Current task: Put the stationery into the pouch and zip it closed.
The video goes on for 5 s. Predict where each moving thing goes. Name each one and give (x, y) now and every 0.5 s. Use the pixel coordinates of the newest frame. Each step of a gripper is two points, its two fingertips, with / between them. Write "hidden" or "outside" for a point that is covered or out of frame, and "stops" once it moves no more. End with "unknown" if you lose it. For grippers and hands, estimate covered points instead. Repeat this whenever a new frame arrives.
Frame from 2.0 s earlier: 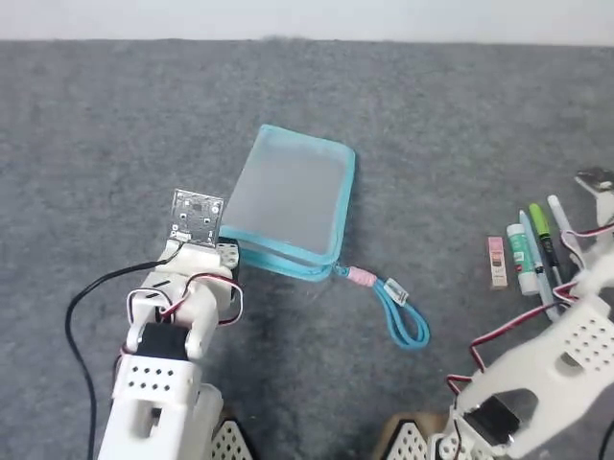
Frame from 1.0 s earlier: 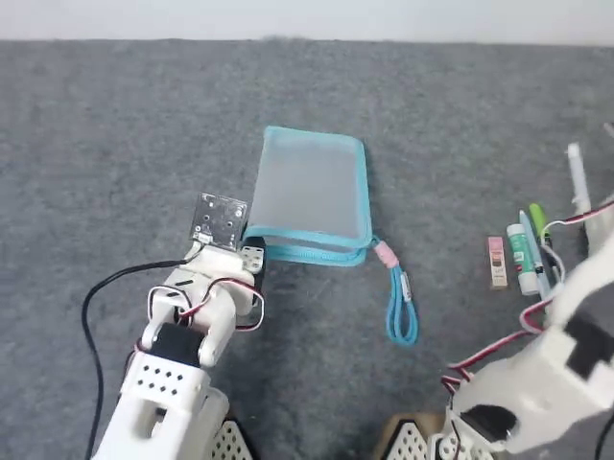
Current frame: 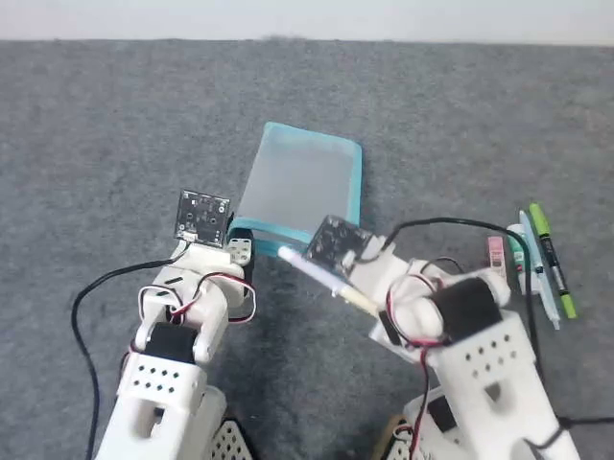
blue mesh zipper pouch: (302, 195) (300, 192) (299, 190) (297, 189) (297, 189) (298, 187) (296, 188) (320, 197) (322, 211) (316, 212) (310, 209)
white pen: (336, 286) hidden hidden hidden (326, 222) hidden (327, 201) (319, 190) (347, 205) (350, 207) (343, 204)
left gripper: (235, 224)/(243, 233) (239, 224)/(246, 232) (243, 223)/(250, 232) (246, 222)/(253, 231) (246, 222)/(253, 231) (245, 222)/(252, 230) (242, 222)/(250, 231) (266, 235)/(272, 246) (252, 237)/(257, 247) (243, 236)/(248, 245) (237, 234)/(243, 244)
right gripper: (371, 314)/(379, 303) (357, 284)/(366, 274) (343, 254)/(352, 245) (334, 234)/(345, 226) (349, 256)/(360, 248) (325, 235)/(336, 227) (348, 249)/(364, 237) (439, 252)/(459, 244) (523, 268)/(544, 263) (541, 274)/(560, 269) (545, 276)/(560, 271)

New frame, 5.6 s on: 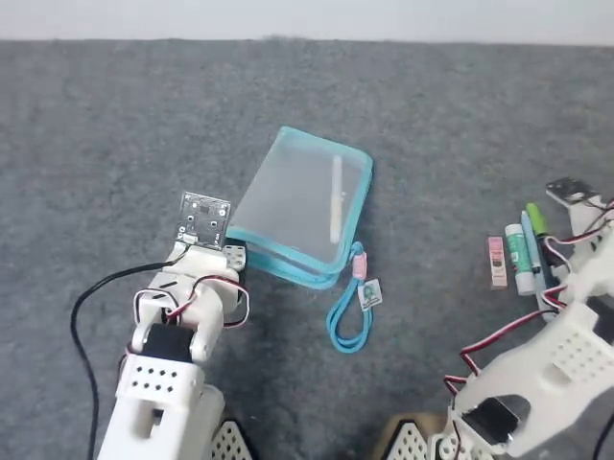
blue mesh zipper pouch: (302, 206) (302, 206) (304, 205) (309, 203) (316, 200) (318, 192) (320, 188) (322, 188) (322, 195) stops
white pen: (336, 199) (336, 199) (338, 198) (343, 195) (348, 192) (347, 177) (349, 173) (352, 174) (354, 185) stops
green and black marker: (550, 261) (513, 237) (427, 250) (340, 284) (361, 270) (361, 225) (350, 198) (339, 181) (335, 184) stops
left gripper: (229, 233)/(237, 242) (229, 233)/(237, 242) (232, 232)/(240, 241) (240, 232)/(248, 240) (249, 234)/(257, 242) (269, 233)/(276, 242) (273, 232)/(281, 241) (272, 232)/(280, 240) (261, 231)/(269, 240) stops
right gripper: (549, 278)/(561, 273) (518, 262)/(529, 256) (447, 277)/(457, 269) (368, 305)/(375, 295) (361, 279)/(371, 270) (354, 225)/(365, 218) (350, 208)/(366, 201) (360, 207)/(379, 199) (419, 229)/(440, 223) (480, 248)/(501, 245) (494, 249)/(516, 247)

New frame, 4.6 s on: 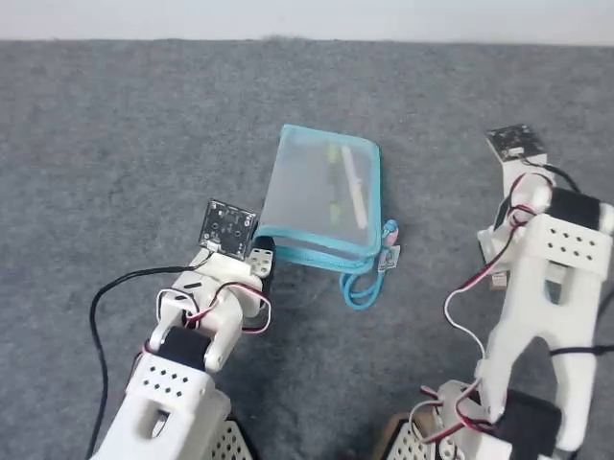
blue mesh zipper pouch: (322, 196) (322, 196) (322, 198) (322, 199) (322, 200) (322, 201) (322, 201) (322, 199) (322, 199) (318, 192) (314, 185)
light blue pen: (537, 270) (537, 270) (537, 270) (537, 270) (537, 270) (537, 269) (544, 241) (393, 249) (347, 285) hidden hidden
right gripper: (492, 251)/(513, 249) (495, 248)/(516, 246) (512, 268)/(532, 264) (537, 289)/(557, 284) (535, 292)/(553, 286) (537, 290)/(550, 285) (545, 272)/(557, 268) (434, 297)/(444, 288) (375, 310)/(383, 301) (359, 264)/(370, 255) (342, 217)/(356, 210)

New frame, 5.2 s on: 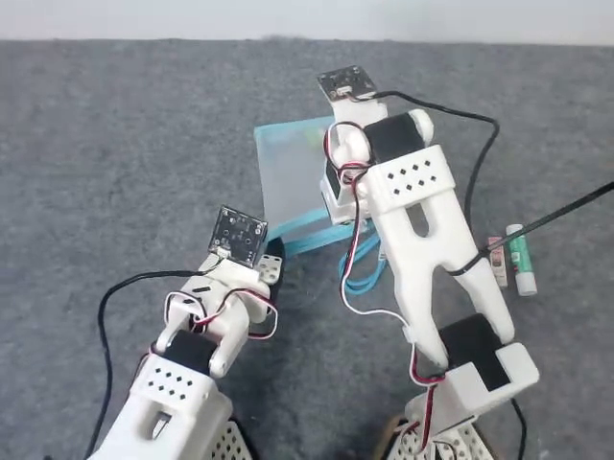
blue mesh zipper pouch: (313, 182) (308, 190) (303, 198) (290, 205) (303, 210) (312, 212) (313, 212) (313, 210) stops
white pen: hidden hidden hidden (319, 197) (329, 197) (342, 201) (343, 202) stops
green and black marker: (336, 174) (331, 182) (325, 189) (311, 195) (321, 195) (331, 199) (332, 200) (332, 199) stops
light blue pen: hidden hidden hidden (274, 199) (301, 210) (321, 214) (323, 214) (323, 212) stops
green and white glue stick: (521, 260) (521, 260) (521, 260) (521, 260) (521, 260) (521, 260) (521, 260) (517, 264) (490, 252) (408, 250) (364, 275)
left gripper: (269, 232)/(276, 241) (256, 232)/(263, 241) (243, 233)/(249, 242) (225, 232)/(230, 241) (248, 246)/(250, 256) (252, 246)/(255, 257) (251, 245)/(254, 255) (250, 242)/(254, 252) (248, 237)/(253, 248) stops
right gripper: (336, 198)/(351, 192) (400, 225)/(418, 220) (465, 252)/(485, 248) (517, 277)/(539, 274) (509, 288)/(535, 283) (509, 283)/(536, 279) (511, 283)/(540, 277) (510, 286)/(534, 279) (488, 277)/(508, 269) (414, 278)/(431, 266) (375, 300)/(389, 286)

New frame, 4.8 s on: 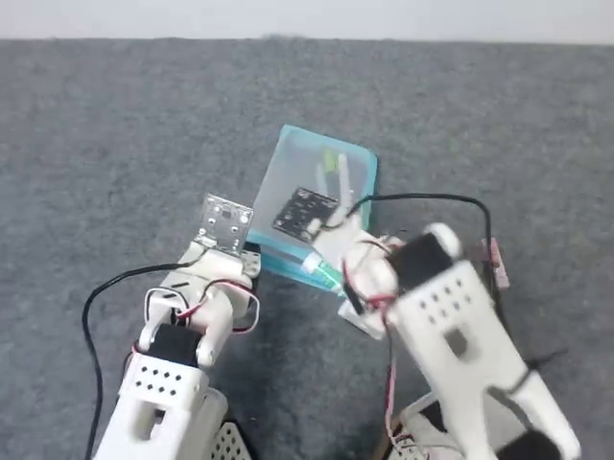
blue mesh zipper pouch: (313, 207) (318, 207) (323, 206) (325, 206) (325, 206) (325, 206) (325, 206) (325, 206) (321, 205) (319, 202) (321, 199)
green and white glue stick: (337, 281) (404, 267) (471, 253) (563, 269) (568, 294) (566, 297) (564, 299) (499, 265) (402, 282) (361, 296) hidden
left gripper: (248, 236)/(253, 246) (254, 237)/(260, 248) (261, 239)/(267, 249) (264, 240)/(270, 250) (264, 241)/(270, 252) (264, 241)/(270, 252) (264, 241)/(270, 252) (264, 241)/(270, 252) (255, 236)/(262, 246) (253, 233)/(260, 242) (258, 233)/(265, 242)
right gripper: (351, 306)/(364, 290) (411, 291)/(426, 279) (471, 275)/(489, 267) (559, 295)/(578, 289) (560, 310)/(581, 305) (556, 313)/(582, 308) (556, 313)/(578, 308) (497, 294)/(517, 288) (413, 310)/(428, 298) (363, 305)/(376, 291) (332, 270)/(348, 258)

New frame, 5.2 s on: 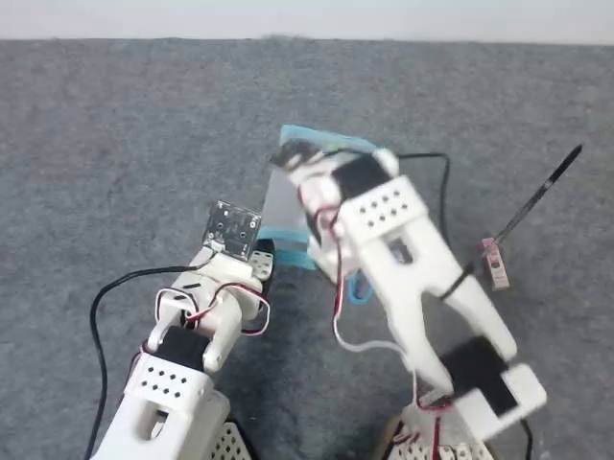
blue mesh zipper pouch: (321, 197) (305, 187) (308, 192) (309, 194) (310, 194) (307, 195) (306, 195) (306, 195) (306, 195) (309, 194) (295, 187)
green and white glue stick: hidden hidden (306, 186) (303, 180) (300, 173) (295, 168) (295, 168) (295, 168) (295, 168) (295, 161) hidden
small pink box: (495, 264) (495, 264) (495, 264) (495, 264) (495, 264) (494, 264) (476, 255) (454, 243) (328, 300) (301, 267) hidden
right gripper: (319, 256)/(337, 245) (319, 215)/(338, 206) (313, 213)/(339, 202) (379, 237)/(406, 227) (463, 268)/(490, 259) (488, 285)/(514, 276) (471, 277)/(492, 269) (455, 265)/(470, 258) (343, 318)/(352, 306) (304, 282)/(318, 272) (287, 227)/(301, 218)

